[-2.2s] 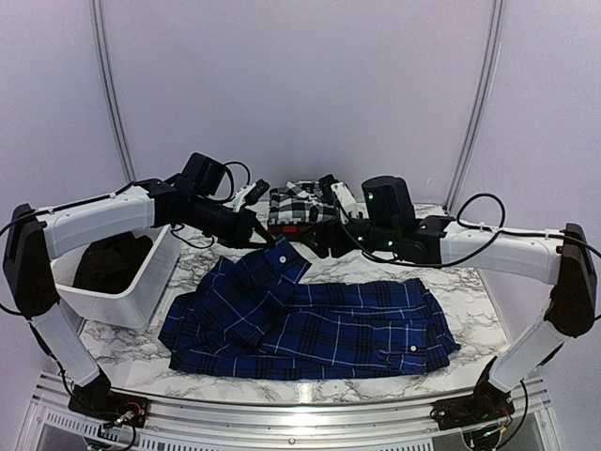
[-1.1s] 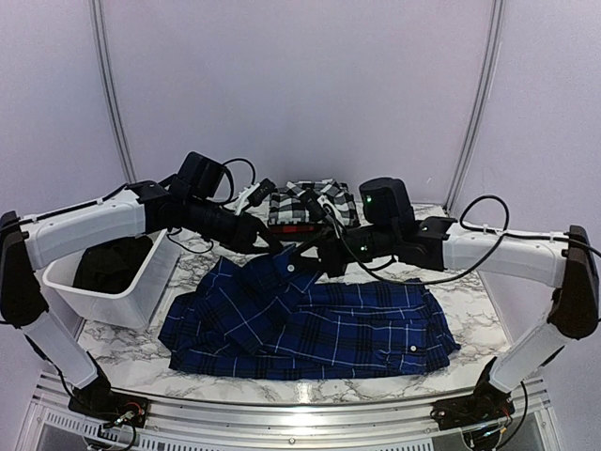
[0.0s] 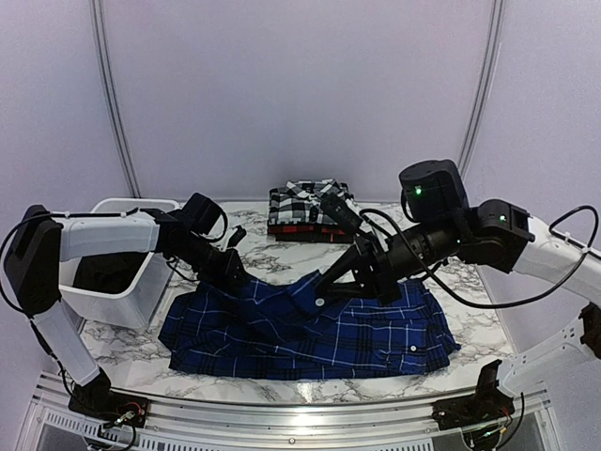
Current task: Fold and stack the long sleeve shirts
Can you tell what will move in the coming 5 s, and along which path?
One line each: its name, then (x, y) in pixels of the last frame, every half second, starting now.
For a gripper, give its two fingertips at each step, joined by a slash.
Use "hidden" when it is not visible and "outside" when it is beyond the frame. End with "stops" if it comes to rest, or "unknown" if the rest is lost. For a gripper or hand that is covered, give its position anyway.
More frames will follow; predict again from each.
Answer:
blue plaid shirt: (304, 329) (306, 325) (306, 324) (306, 323) (304, 320) (301, 310) (302, 310) (306, 324) stops
robot's left gripper: (244, 284)/(249, 283) (242, 289)/(246, 289) (242, 311)/(247, 311) (232, 334)/(237, 334) (213, 301)/(223, 300) (190, 297)/(207, 289) (196, 281)/(212, 277) (213, 286)/(231, 286) (200, 304)/(215, 288) (215, 313)/(225, 298) (213, 316)/(223, 304)
robot's right gripper: (317, 292)/(317, 292) (331, 257)/(331, 257) (342, 265)/(342, 265) (340, 257)/(340, 257) (330, 251)/(330, 251) (309, 197)/(309, 197) (324, 184)/(324, 184) (347, 242)/(347, 242) (332, 227)/(332, 227) (335, 228)/(335, 228) (339, 237)/(339, 237)

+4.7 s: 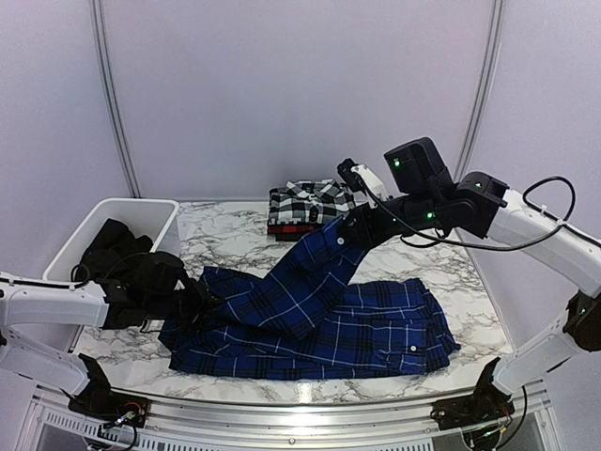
robot's left gripper: (216, 314)/(225, 301) (214, 321)/(224, 309) (223, 313)/(228, 307) (216, 291)/(216, 291) (218, 310)/(218, 310) (227, 302)/(227, 302) (218, 327)/(218, 327) (217, 325)/(217, 325) (210, 315)/(225, 310) (204, 298)/(221, 292) (208, 306)/(224, 300)
robot's right gripper: (338, 231)/(338, 231) (340, 236)/(340, 236) (354, 231)/(354, 231) (359, 234)/(359, 234) (373, 287)/(373, 287) (369, 254)/(369, 254) (374, 289)/(374, 289) (371, 290)/(371, 290) (376, 278)/(376, 278) (397, 278)/(397, 278) (400, 288)/(412, 285)

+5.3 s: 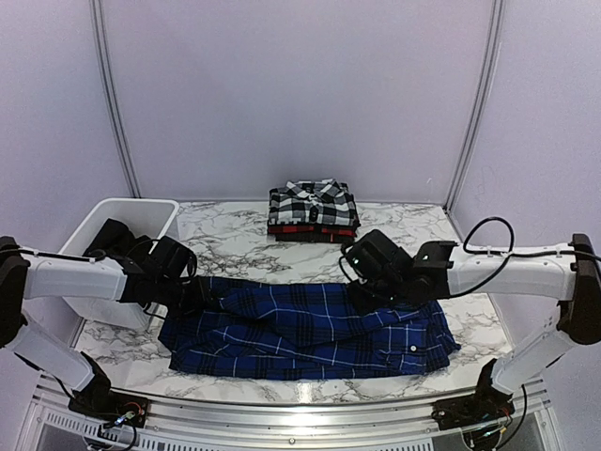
robot's left gripper: (204, 310)/(219, 302) (209, 308)/(223, 300) (209, 308)/(223, 300) (209, 307)/(223, 300) (209, 304)/(222, 297) (203, 306)/(216, 298) (201, 309)/(214, 300) (202, 312)/(215, 303) (205, 309)/(218, 301) (216, 296)/(218, 294) (206, 284)/(206, 284)
robot's right gripper: (350, 297)/(365, 290) (309, 341)/(313, 336) (291, 350)/(295, 347) (296, 348)/(296, 348) (296, 345)/(296, 345) (299, 344)/(308, 336) (293, 348)/(302, 339) (299, 343)/(303, 340) (302, 340)/(302, 340) (302, 337)/(302, 337) (304, 344)/(304, 344)

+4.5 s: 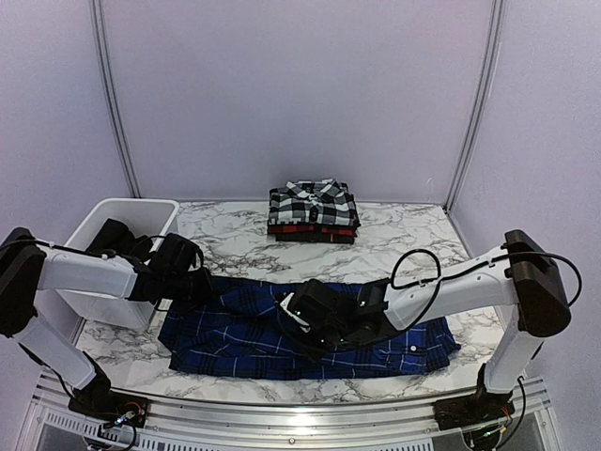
blue plaid shirt: (306, 330) (304, 330) (303, 331) (303, 331) (303, 331) (303, 331) (303, 330) (304, 329) (305, 328) (313, 322) (316, 307)
robot's left gripper: (217, 294)/(218, 294) (206, 286)/(206, 286) (196, 296)/(205, 291) (226, 264)/(233, 261) (225, 291)/(229, 289) (235, 278)/(245, 275) (278, 315)/(286, 315) (268, 323)/(278, 322) (211, 343)/(219, 342) (210, 336)/(216, 335) (216, 279)/(221, 278)
robot's right gripper: (302, 337)/(302, 337) (304, 345)/(304, 345) (294, 345)/(309, 330) (289, 285)/(301, 281) (309, 290)/(318, 292) (318, 279)/(328, 283) (307, 272)/(319, 274) (309, 279)/(322, 280) (273, 291)/(286, 288) (281, 315)/(295, 312) (312, 272)/(329, 272)

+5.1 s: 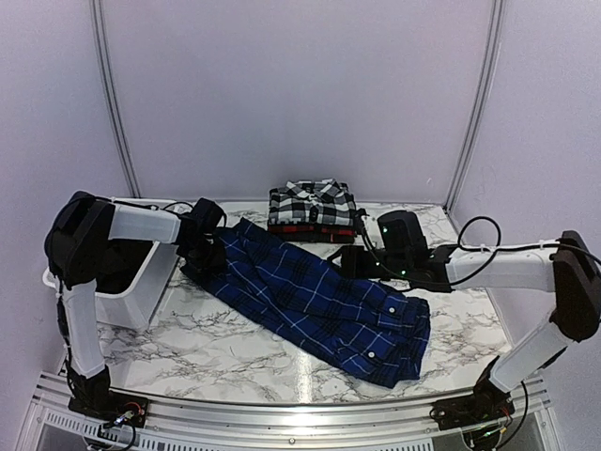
blue plaid shirt: (316, 302) (292, 298) (278, 305) (271, 313) (272, 315) (272, 315) (270, 322) stops
robot's left gripper: (213, 268)/(218, 267) (206, 250)/(212, 250) (198, 246)/(204, 246) (199, 246)/(211, 246) (213, 229)/(232, 229) (240, 324)/(252, 325) (215, 355)/(225, 355) (229, 370)/(233, 371) (257, 374)/(264, 375) (223, 387)/(234, 384) (227, 396)/(240, 392)
robot's right gripper: (328, 261)/(346, 261) (352, 288)/(371, 286) (343, 333)/(362, 327) (332, 369)/(351, 359) (351, 314)/(371, 309) (363, 339)/(374, 336) (356, 365)/(358, 365) (361, 358)/(370, 355) (355, 358)/(370, 353) (349, 361)/(363, 355) (345, 362)/(358, 356)

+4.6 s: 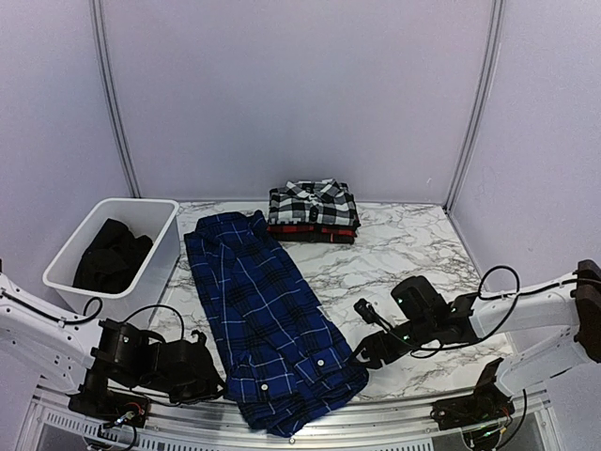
blue plaid shirt: (269, 324) (269, 324) (269, 324) (269, 326) (269, 327) (262, 315) (248, 293) (252, 292) (262, 300) (269, 309) (274, 318)
robot's left gripper: (217, 392)/(227, 390) (232, 400)/(246, 395) (244, 408)/(260, 402) (252, 405)/(255, 404) (256, 413)/(256, 413) (238, 366)/(238, 366) (210, 330)/(210, 330) (218, 334)/(218, 334) (241, 364)/(241, 364) (238, 382)/(238, 382) (226, 362)/(231, 360)
robot's right gripper: (349, 362)/(362, 356) (344, 363)/(356, 357) (338, 363)/(349, 358) (339, 361)/(342, 360) (347, 364)/(347, 364) (324, 321)/(324, 321) (295, 286)/(295, 286) (296, 298)/(296, 298) (321, 328)/(321, 328) (332, 339)/(332, 339) (329, 319)/(334, 320)

